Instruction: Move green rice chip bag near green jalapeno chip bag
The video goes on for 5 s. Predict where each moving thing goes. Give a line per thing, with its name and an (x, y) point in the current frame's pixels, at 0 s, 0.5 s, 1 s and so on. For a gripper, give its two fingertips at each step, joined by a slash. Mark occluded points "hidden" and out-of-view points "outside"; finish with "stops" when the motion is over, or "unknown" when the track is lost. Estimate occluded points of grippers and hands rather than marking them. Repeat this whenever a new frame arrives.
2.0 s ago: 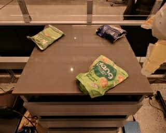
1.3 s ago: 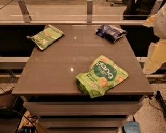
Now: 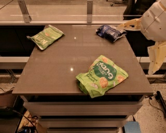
robot gripper: (117, 28)/(150, 75) (108, 37)/(145, 79) (102, 43)/(137, 82) (98, 46)/(131, 84) (96, 50)/(129, 86) (93, 55)/(124, 89) (88, 60)/(119, 92) (85, 64)/(114, 92) (87, 69)/(108, 90) (89, 71)/(106, 89) (89, 71)/(105, 88)

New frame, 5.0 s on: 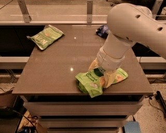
green rice chip bag: (101, 76) (100, 73) (99, 69) (99, 65) (98, 55) (96, 47) (94, 47) (87, 46) (81, 45) (76, 44) (72, 43)
robot gripper: (89, 71)/(105, 88) (89, 68)/(104, 83) (89, 64)/(103, 78) (89, 60)/(102, 74) (90, 49)/(102, 63) (88, 40)/(100, 55) (86, 40)/(97, 55) (79, 40)/(90, 53) (73, 39)/(84, 52) (68, 38)/(80, 50) (65, 37)/(76, 49)

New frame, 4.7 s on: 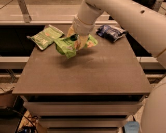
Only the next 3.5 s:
green rice chip bag: (75, 43) (71, 42) (68, 42) (66, 43) stops
robot gripper: (67, 38)/(78, 50) (64, 37)/(75, 48) (61, 37)/(72, 48) (59, 38)/(69, 48) (58, 38)/(67, 48) stops

